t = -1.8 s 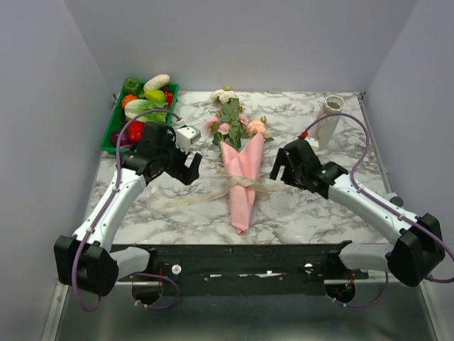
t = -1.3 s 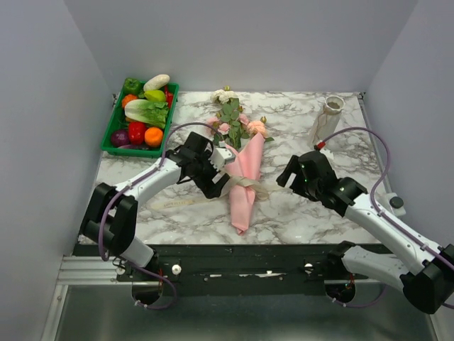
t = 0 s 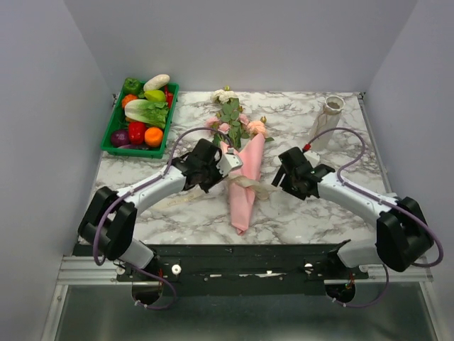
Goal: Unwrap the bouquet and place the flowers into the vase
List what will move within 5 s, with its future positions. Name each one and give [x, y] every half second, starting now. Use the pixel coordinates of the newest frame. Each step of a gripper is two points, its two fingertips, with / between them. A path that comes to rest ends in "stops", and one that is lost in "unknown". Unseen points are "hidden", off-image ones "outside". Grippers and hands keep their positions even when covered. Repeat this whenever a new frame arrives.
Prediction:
robot's left gripper: [214, 184]/[214, 184] [207, 177]/[207, 177] [206, 179]/[206, 179] [205, 179]/[205, 179] [205, 174]/[205, 174] [205, 174]/[205, 174] [205, 174]/[205, 174] [205, 174]/[205, 174] [205, 174]/[205, 174] [205, 174]/[205, 174] [201, 175]/[201, 175]
robot's right gripper: [276, 184]/[292, 193] [264, 179]/[278, 188] [259, 184]/[266, 190] [267, 189]/[267, 189] [267, 188]/[277, 192] [254, 185]/[268, 184] [249, 184]/[262, 182] [248, 191]/[261, 188] [247, 185]/[259, 182] [243, 180]/[247, 179] [252, 171]/[252, 171]

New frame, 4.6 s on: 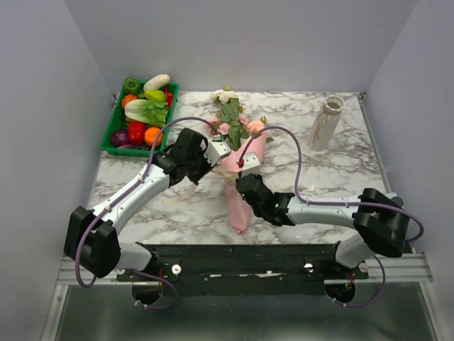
cream ribbon: [223, 182] [223, 181] [226, 182] [226, 188] [229, 188] [234, 188] stops
pink wrapping paper: [242, 180] [243, 180] [243, 180] [243, 180] [243, 180] [243, 180] [243, 180] [242, 181] [242, 166] [242, 178] [236, 178]
robot's left gripper: [205, 174]/[205, 174] [198, 173]/[198, 173] [171, 161]/[171, 161] [144, 150]/[166, 163] [217, 146]/[228, 163] [228, 149]/[236, 162] [229, 157]/[236, 169] [234, 166]/[234, 166] [242, 147]/[242, 147] [266, 155]/[272, 172] [223, 128]/[236, 143]
robot's right gripper: [244, 179]/[245, 179] [257, 168]/[257, 168] [318, 169]/[318, 169] [334, 165]/[352, 177] [324, 159]/[348, 170] [325, 165]/[349, 173] [323, 166]/[344, 171] [322, 166]/[342, 171] [321, 165]/[341, 170] [321, 166]/[343, 172] [318, 166]/[340, 171]

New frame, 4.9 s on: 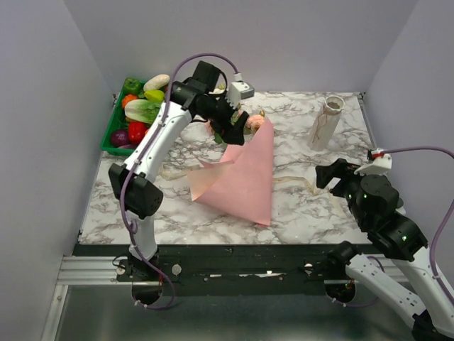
pink wrapping paper: [238, 178] [228, 181] [228, 182] [227, 184] [227, 184] [227, 183] [227, 183] [227, 182] [229, 182] [234, 185] [251, 187]
robot's left gripper: [232, 129]/[244, 144] [204, 161]/[217, 176] [200, 156]/[214, 171] [196, 174]/[204, 185] [199, 180]/[203, 188] [192, 189]/[197, 198] [192, 194]/[195, 199] [194, 190]/[194, 190] [235, 187]/[235, 187] [280, 176]/[280, 176] [301, 167]/[307, 185]
robot's right gripper: [318, 166]/[341, 171] [317, 165]/[339, 170] [312, 170]/[334, 173] [312, 171]/[333, 174] [311, 172]/[332, 175] [311, 172]/[332, 175] [310, 172]/[331, 174] [311, 171]/[331, 174] [318, 170]/[338, 173] [330, 168]/[351, 173] [341, 167]/[364, 174]

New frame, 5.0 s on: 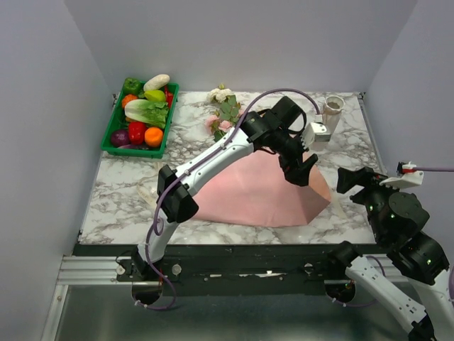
pink wrapping paper: [252, 188] [267, 187] [265, 186] [265, 186] [265, 186] [264, 186] [266, 191] [268, 200] [266, 224] [264, 226] [259, 221]
robot's left gripper: [301, 167]/[307, 185] [236, 149]/[250, 160] [217, 156]/[231, 164] [220, 160]/[232, 168] [226, 163]/[226, 163] [228, 158]/[228, 158] [241, 203]/[241, 203] [227, 236]/[222, 247] [235, 192]/[225, 225] [190, 163]/[205, 175] [177, 175]/[194, 186]
robot's right gripper: [341, 167]/[364, 174] [348, 163]/[373, 170] [335, 164]/[359, 168] [331, 164]/[354, 168] [330, 164]/[351, 167] [325, 161]/[346, 164] [316, 156]/[337, 158] [299, 159]/[318, 160] [287, 170]/[306, 169] [265, 156]/[280, 154] [259, 169]/[269, 168]

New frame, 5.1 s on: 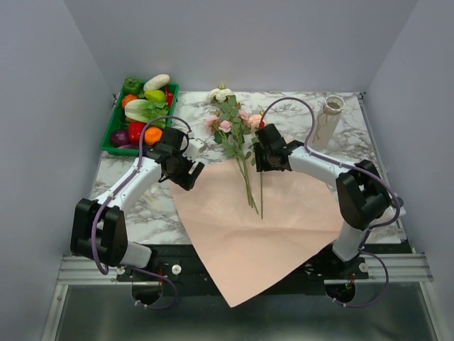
pink wrapping paper: [258, 220] [257, 218] [260, 219] [262, 222] [261, 224] [258, 224] [257, 224] [255, 224] [256, 226] [255, 228] [252, 229]
peach flower stem: [260, 158] [260, 158] [266, 144] [292, 102] [334, 65] [375, 48] [371, 47] [364, 51] [358, 73] [354, 89] [354, 89]
robot's left gripper: [176, 175]/[193, 186] [174, 177]/[191, 189] [179, 183]/[194, 194] [182, 181]/[196, 192] [175, 158]/[190, 167] [160, 123]/[183, 133] [151, 141]/[173, 149] [141, 144]/[163, 150] [140, 143]/[162, 149] [139, 143]/[161, 149] [140, 150]/[162, 157]
robot's right gripper: [258, 168]/[268, 167] [259, 170]/[264, 170] [264, 167]/[264, 167] [287, 131]/[287, 131] [332, 74]/[332, 74] [367, 59]/[367, 59] [367, 50]/[367, 50] [357, 56]/[358, 56] [325, 86]/[348, 92] [266, 131]/[279, 129] [244, 157]/[250, 155]

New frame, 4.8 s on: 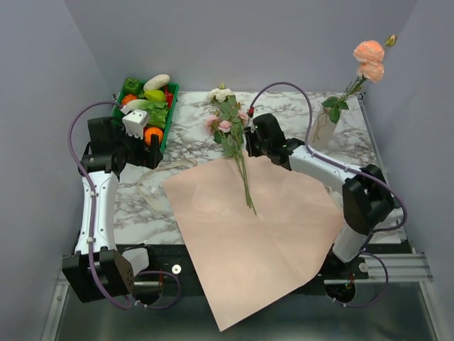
white flower stem: [233, 140] [233, 140] [231, 140] [234, 136] [241, 128] [245, 152] [246, 158] [246, 158] [248, 156] [247, 156] [248, 82]
robot's right gripper: [247, 148]/[253, 146] [241, 158]/[245, 157] [243, 161]/[243, 161] [244, 150]/[244, 150] [252, 131]/[252, 131] [262, 177]/[262, 177] [247, 165]/[251, 163] [248, 162]/[258, 155] [254, 164]/[259, 161] [251, 162]/[251, 162] [251, 101]/[251, 101]

